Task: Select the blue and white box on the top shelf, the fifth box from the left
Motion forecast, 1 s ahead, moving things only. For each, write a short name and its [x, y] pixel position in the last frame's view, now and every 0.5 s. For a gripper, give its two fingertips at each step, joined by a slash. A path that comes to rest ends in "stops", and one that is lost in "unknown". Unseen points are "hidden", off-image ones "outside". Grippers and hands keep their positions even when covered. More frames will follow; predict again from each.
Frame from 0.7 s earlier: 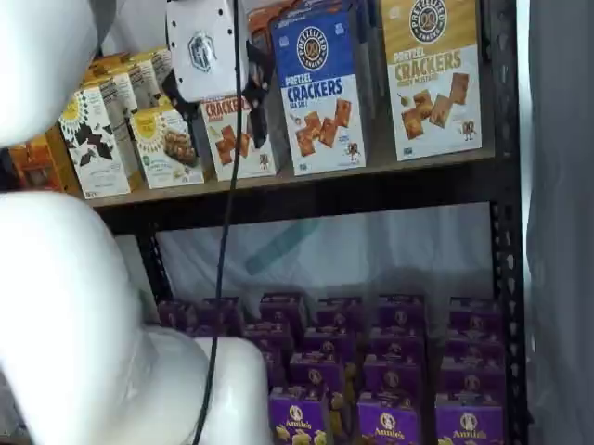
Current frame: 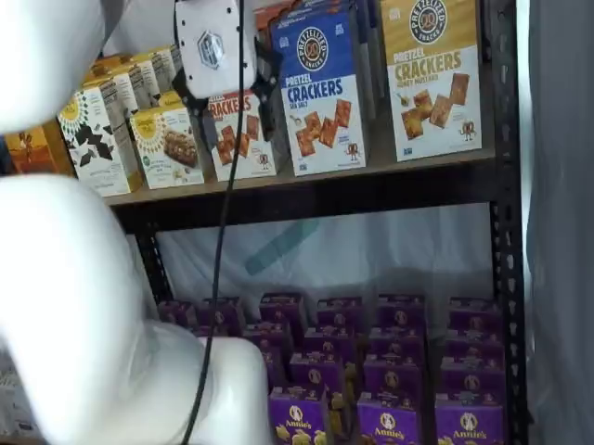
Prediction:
robot gripper: [210, 150]/[268, 141] [228, 118]/[286, 106] [244, 89]/[300, 76]

